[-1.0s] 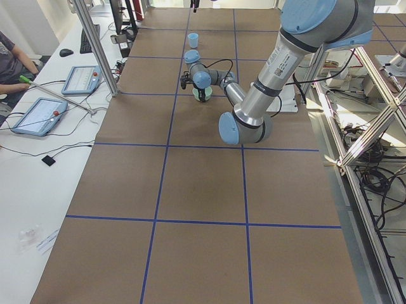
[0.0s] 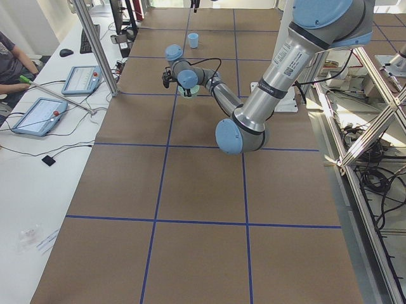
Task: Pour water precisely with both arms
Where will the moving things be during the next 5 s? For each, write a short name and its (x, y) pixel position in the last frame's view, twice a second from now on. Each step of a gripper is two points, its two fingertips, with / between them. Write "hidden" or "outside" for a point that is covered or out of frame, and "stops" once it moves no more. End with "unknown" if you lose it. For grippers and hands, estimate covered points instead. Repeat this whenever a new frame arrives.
light green bowl: (188, 89) (188, 123) (188, 157) (191, 172) (192, 178) stops
robot's left gripper: (190, 97)/(190, 97) (184, 132)/(184, 131) (185, 168)/(185, 168) (189, 182)/(189, 182) (189, 188)/(191, 180) (174, 191)/(180, 172) (160, 207)/(167, 186) (159, 217)/(164, 194) (157, 212)/(162, 189) (159, 210)/(164, 187) (158, 204)/(163, 182)
robot's right gripper: (194, 10)/(191, 5) (195, 10)/(192, 6) (195, 11)/(192, 7) (195, 11)/(192, 7) (194, 11)/(191, 6) (193, 11)/(190, 7) (188, 8)/(187, 3) (188, 4)/outside (191, 3)/outside (192, 4)/outside (193, 5)/outside

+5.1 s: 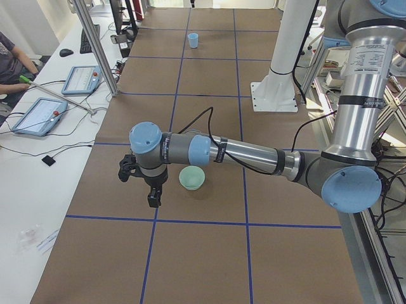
robot's left gripper: (158, 204)/(164, 182) (164, 207)/(169, 185) (166, 206)/(171, 184) (166, 207)/(171, 184) (165, 203)/(170, 181) (165, 202)/(170, 180) stops

